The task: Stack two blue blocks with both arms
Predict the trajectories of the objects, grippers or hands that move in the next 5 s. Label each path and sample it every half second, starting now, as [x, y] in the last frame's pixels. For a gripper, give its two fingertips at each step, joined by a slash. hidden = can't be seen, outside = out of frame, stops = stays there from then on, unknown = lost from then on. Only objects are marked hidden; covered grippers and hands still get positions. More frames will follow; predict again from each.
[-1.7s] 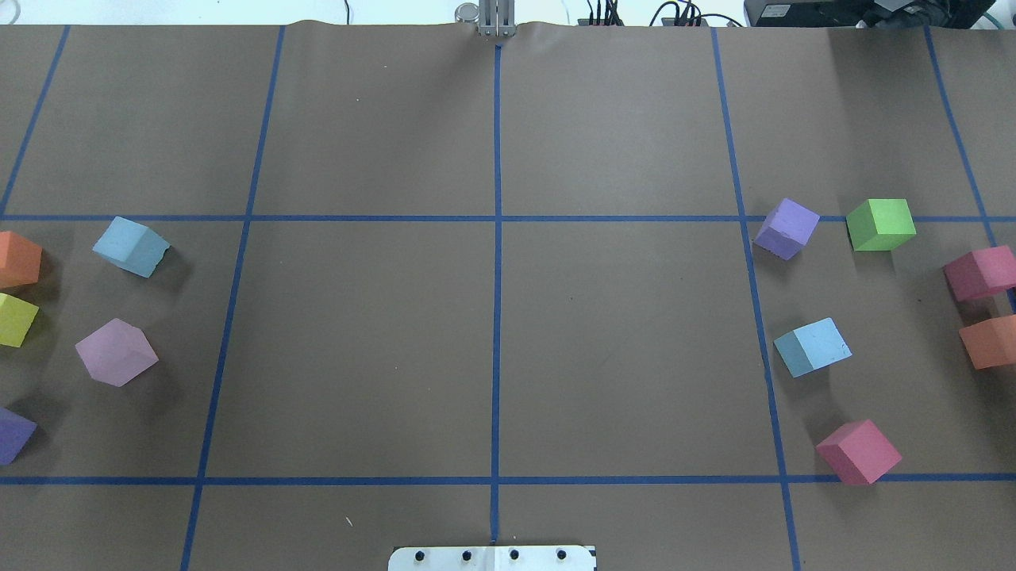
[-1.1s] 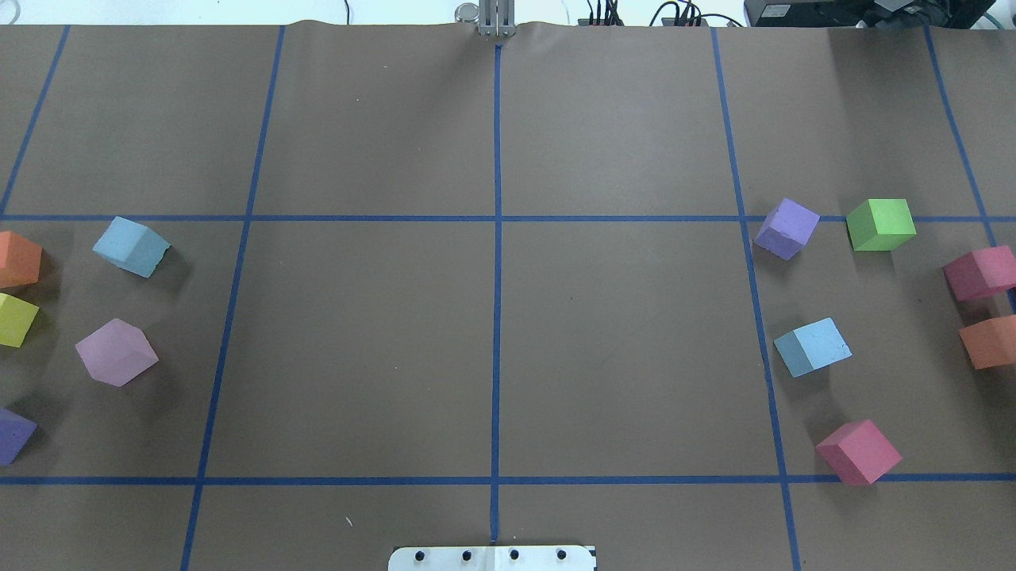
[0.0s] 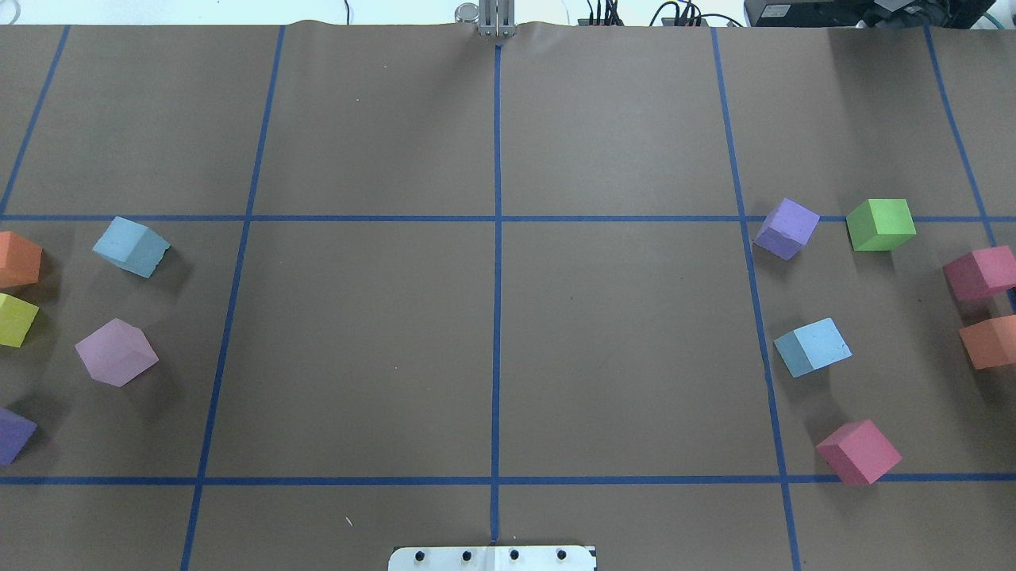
robot's right gripper: outside [939, 184]/[1001, 175] [817, 242]/[878, 232] [771, 295]/[830, 280] [794, 333]/[848, 310] [788, 346]/[839, 321] [793, 351]/[843, 324] [792, 352]/[841, 325] [784, 351]/[832, 325] [783, 351]/[829, 327] [787, 351]/[819, 334]

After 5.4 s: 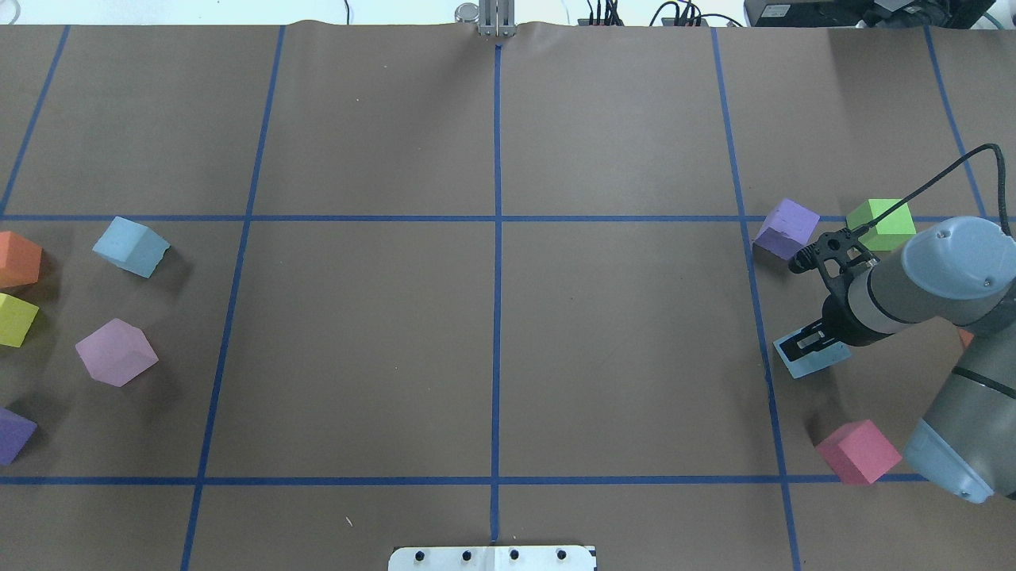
light blue block: [813, 349] [772, 338] [670, 296] [603, 291] [538, 289] [500, 305] [488, 312] stops
robot's right gripper: [787, 352]/[817, 336] [750, 338]/[782, 324] [642, 292]/[680, 283] [563, 274]/[602, 271] [521, 280]/[559, 279] [476, 299]/[513, 299] [471, 307]/[508, 307] [472, 311]/[509, 310] [469, 310]/[514, 308] [462, 301]/[521, 297] [530, 250]/[590, 244]

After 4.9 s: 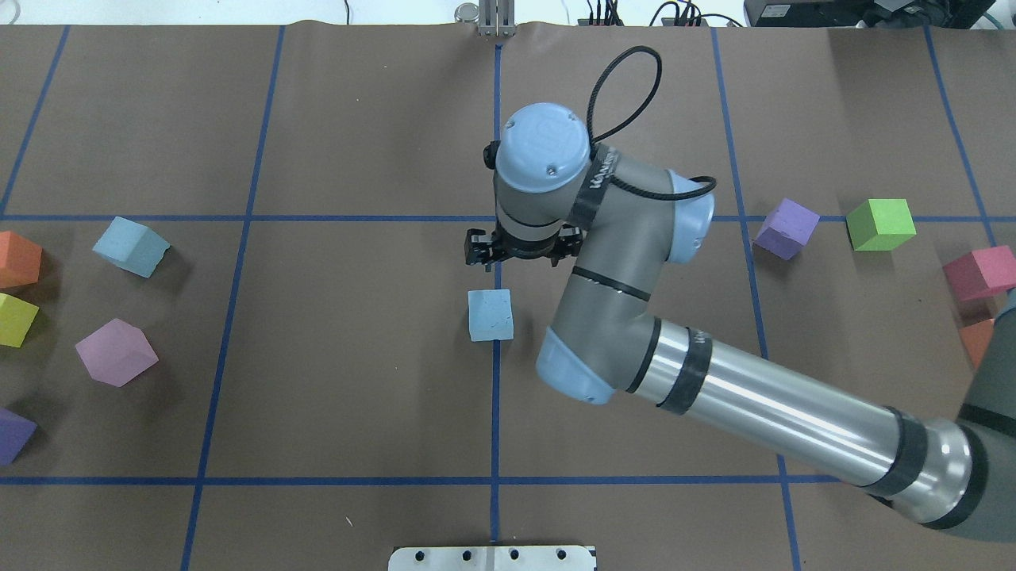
robot's left gripper: outside outside outside/[46, 133] [64, 162]/[113, 176] [84, 179]/[130, 195] [86, 183]/[133, 199] [101, 205]/[147, 220] [101, 221]/[147, 235] [105, 231]/[151, 246] [108, 235]/[153, 250] [117, 239]/[151, 251]
robot's right gripper: [494, 266]/[554, 261] [666, 185]/[727, 181] [977, 114]/outside outside outside outside stops

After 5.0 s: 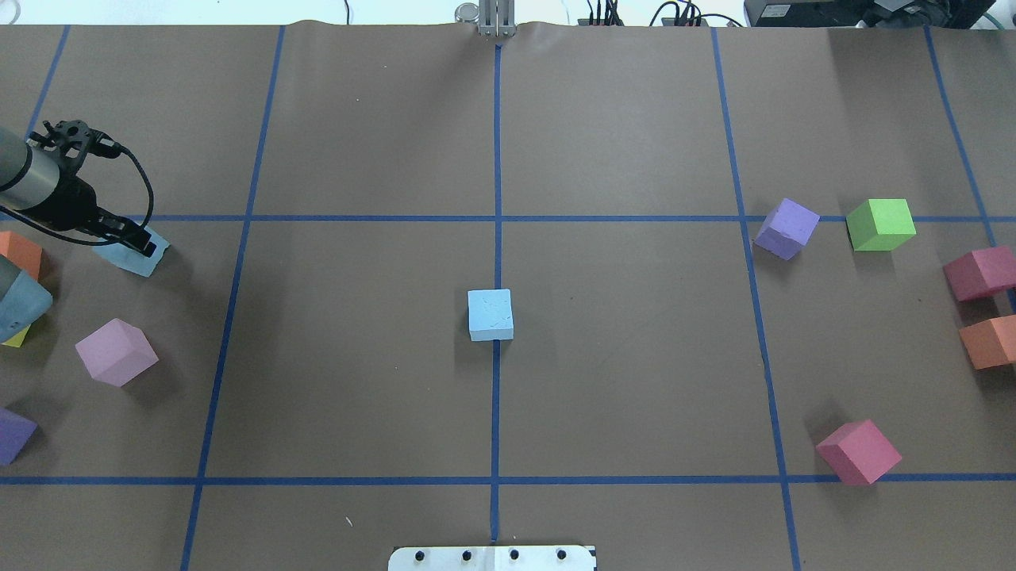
light blue block: [132, 246] [135, 244] [182, 217] [293, 218] [400, 266] [464, 280] [487, 282] [480, 287] [485, 298] stops
robot's left gripper: [117, 239]/[151, 251] [122, 239]/[152, 249] [168, 209]/[200, 216] [279, 213]/[318, 212] [383, 262]/[426, 257] [449, 276]/[493, 269] [467, 274]/[510, 269] [456, 279]/[498, 275] [466, 296]/[507, 292] [468, 301]/[509, 297] [461, 300]/[516, 295]

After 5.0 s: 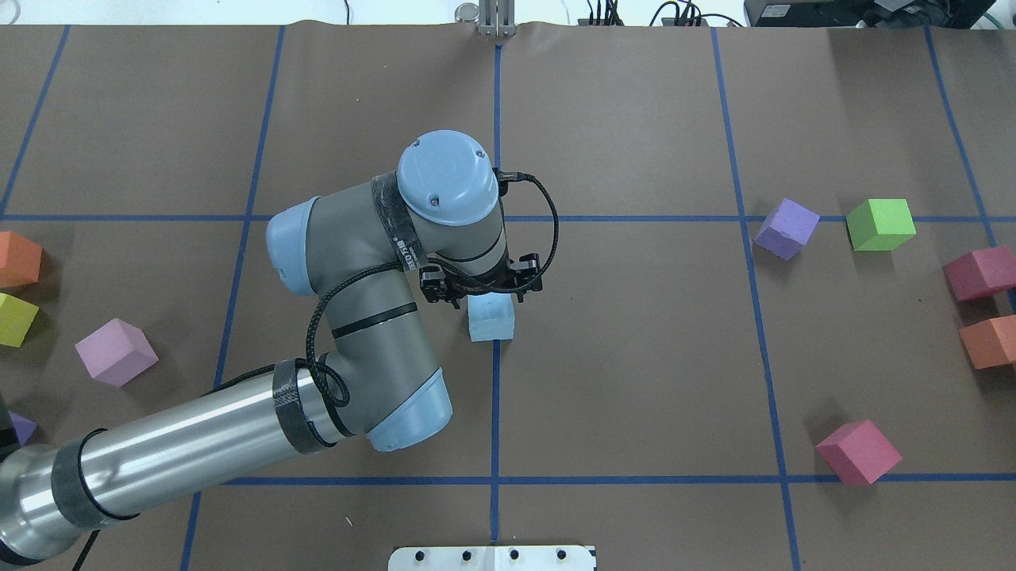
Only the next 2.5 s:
robot's left gripper: [461, 300]/[516, 295] [455, 294]/[520, 288] [303, 212]/[370, 211] [78, 161]/[141, 171] outside outside

